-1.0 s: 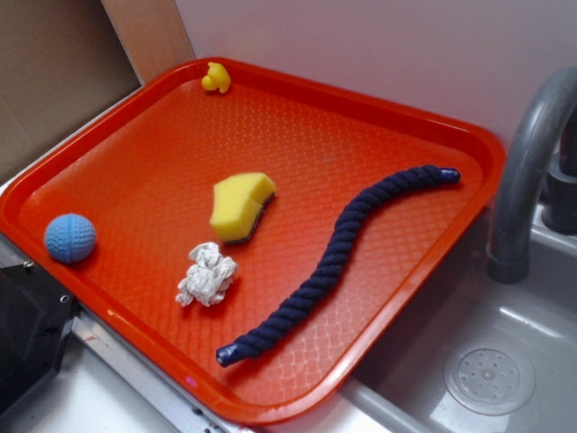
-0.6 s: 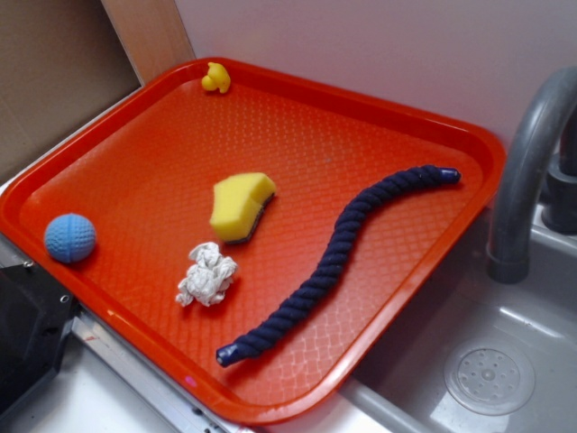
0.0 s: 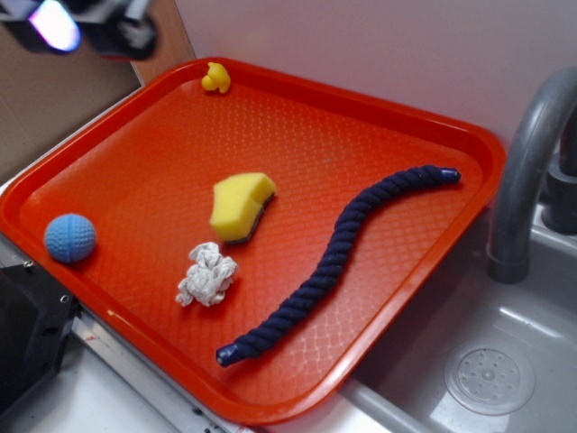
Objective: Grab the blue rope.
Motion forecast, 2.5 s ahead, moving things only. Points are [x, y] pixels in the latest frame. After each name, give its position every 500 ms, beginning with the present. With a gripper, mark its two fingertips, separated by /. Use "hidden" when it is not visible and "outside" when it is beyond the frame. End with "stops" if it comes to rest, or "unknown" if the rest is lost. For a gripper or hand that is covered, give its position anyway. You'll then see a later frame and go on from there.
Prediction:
robot's right gripper: [78, 43]/[139, 47] [248, 119]/[315, 127] [332, 172]/[398, 187] [372, 196]/[433, 211] [376, 199]/[422, 214] [375, 200]/[407, 212]

